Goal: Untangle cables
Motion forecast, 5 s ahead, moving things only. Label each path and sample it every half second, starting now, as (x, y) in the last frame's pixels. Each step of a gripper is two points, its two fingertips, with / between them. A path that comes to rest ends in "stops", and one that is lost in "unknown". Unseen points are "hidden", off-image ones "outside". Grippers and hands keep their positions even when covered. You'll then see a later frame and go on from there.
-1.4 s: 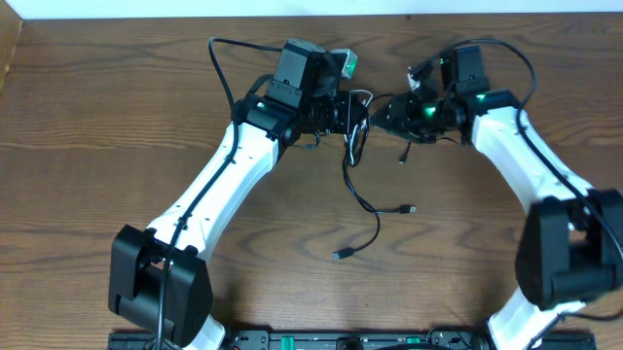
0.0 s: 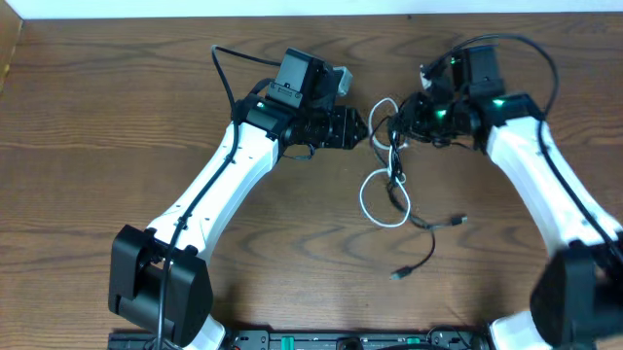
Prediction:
white cable: (386, 167) (388, 170) (390, 172) (391, 175) (386, 173) (399, 167) (412, 162) (407, 157) (381, 156) (380, 150) (372, 146)
long black cable: (409, 190) (414, 191) (419, 193) (423, 194) (423, 194) (416, 178) (408, 162) (398, 152) (391, 156) (401, 151) (390, 145)
short black cable: (409, 173) (413, 174) (417, 174) (421, 175) (421, 175) (409, 163) (398, 151) (384, 145) (370, 147) (372, 137) (359, 132)
robot's left gripper: (349, 133)/(370, 134) (364, 148)/(383, 150) (387, 144)/(399, 144) (404, 158)/(416, 161) (408, 160)/(409, 160) (403, 140)/(405, 140) (384, 114)/(385, 114) (361, 97)/(362, 97) (383, 113)/(384, 113) (390, 110)/(391, 110) (378, 121)/(379, 121)
robot's right gripper: (391, 124)/(391, 124) (394, 126)/(394, 126) (405, 127)/(405, 127) (410, 129)/(410, 129) (412, 131)/(412, 131) (421, 151)/(421, 151) (437, 183)/(437, 183) (440, 176)/(440, 176) (407, 135)/(434, 134) (371, 112)/(399, 111) (444, 124)/(472, 140)

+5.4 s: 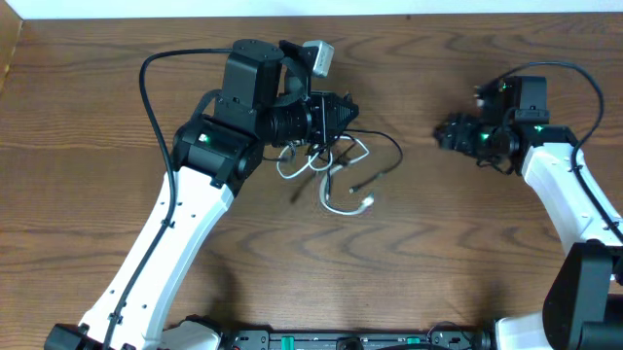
white cable: (328, 170) (336, 165) (337, 171) (348, 168) (390, 189) (420, 202) (421, 187) (442, 179) (434, 176) (420, 166) (445, 183)
long black cable: (349, 154) (352, 146) (347, 149) (348, 146) (355, 142) (349, 132) (338, 147) (354, 159) (347, 164) (341, 165) (341, 165)
short black cable: (321, 156) (333, 152) (334, 151) (340, 145) (348, 135) (343, 120) (347, 134) (364, 152) (345, 165) (334, 168) (334, 167)
robot's left gripper: (357, 109)/(359, 109) (351, 102)/(353, 102) (351, 90)/(353, 89) (352, 89)/(353, 88) (324, 78)/(326, 77) (267, 67)/(269, 67) (285, 92)/(287, 92) (342, 121)/(348, 122) (334, 123)/(367, 130) (287, 129)/(325, 133) (286, 129)/(324, 133)
robot's right gripper: (435, 131)/(462, 140) (384, 137)/(403, 137) (344, 135)/(364, 140) (330, 127)/(347, 134) (377, 163)/(397, 172) (444, 178)/(465, 186) (424, 136)/(444, 140) (424, 116)/(447, 119) (408, 110)/(445, 121) (404, 97)/(404, 97) (453, 134)/(453, 134)

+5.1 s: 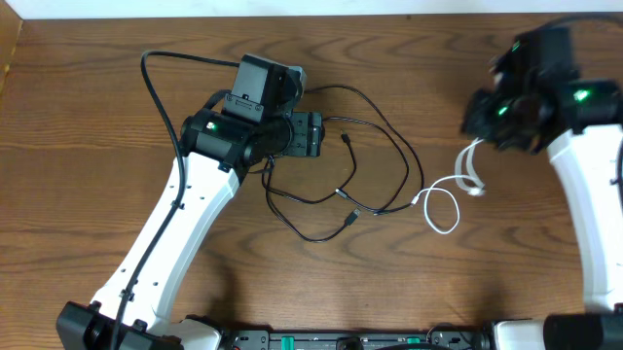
white cable: (452, 188) (597, 109) (606, 145) (598, 162) (596, 162) (597, 156) stops
long black cable: (341, 165) (341, 165) (341, 165) (341, 165) (341, 165) (341, 165) (341, 165) (341, 165) (341, 165) (343, 147) (346, 128)
robot's left gripper: (286, 129)/(324, 133) (286, 129)/(324, 133) (286, 129)/(324, 133) (286, 128)/(324, 132) (286, 128)/(324, 132) (287, 125)/(325, 129) (255, 118)/(293, 114) (243, 120)/(280, 113) stops
robot's right gripper: (472, 120)/(472, 120) outside (607, 89)/outside (570, 126)/(605, 161) (552, 94)/(550, 135) (534, 86)/(542, 118) (431, 101)/(457, 108) (359, 86)/(385, 79) (352, 97)/(368, 92) (351, 111)/(351, 111) (389, 55)/(389, 55)

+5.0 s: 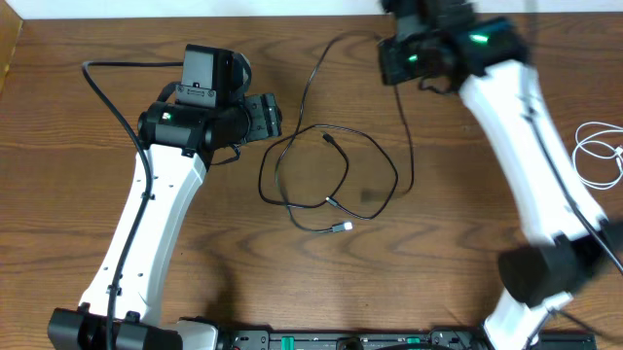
long black cable: (346, 128) (426, 95) (572, 56) (600, 74) (602, 85) (597, 70) hidden (597, 68) stops
robot's left gripper: (243, 122)/(280, 115) (243, 122)/(280, 115) (243, 122)/(280, 115) (243, 122)/(280, 115) (243, 122)/(280, 115) (243, 122)/(280, 115) (223, 127)/(260, 118) (208, 134)/(245, 125) stops
robot's right gripper: (389, 55)/(389, 55) (500, 11)/(500, 11) outside outside outside (588, 35)/outside (433, 64)/(464, 71) (357, 142)/(379, 140) (334, 179)/(354, 174) (334, 207)/(347, 195) (346, 199)/(346, 199)

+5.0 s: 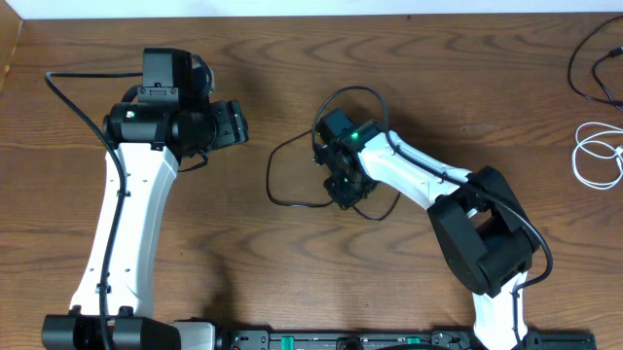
short black cable: (334, 173) (347, 173) (340, 166) (340, 167) (340, 167) (340, 167) (340, 167) (337, 170) (330, 182) (341, 201) (350, 193)
robot's right gripper: (346, 199)/(346, 199) (354, 169)/(354, 169) (339, 137)/(340, 137) (329, 147)/(349, 145) (343, 164)/(365, 153) (340, 180)/(360, 166) (345, 166)/(370, 150) (335, 178)/(357, 163) (343, 194)/(358, 182) (375, 190)/(375, 190) (405, 147)/(405, 147)

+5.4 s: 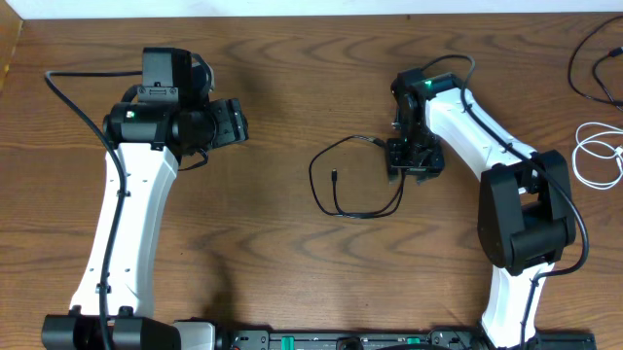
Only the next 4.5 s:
short black cable: (357, 182) (357, 182) (357, 182) (375, 193) (406, 168) (472, 162) (561, 186) (590, 217) (596, 224) (596, 224)
robot's right gripper: (389, 180)/(413, 180) (358, 206)/(373, 195) (350, 226)/(359, 212) (360, 212)/(360, 212) (410, 133)/(410, 133) outside outside outside (527, 85)/(573, 101) (440, 163)/(489, 168)

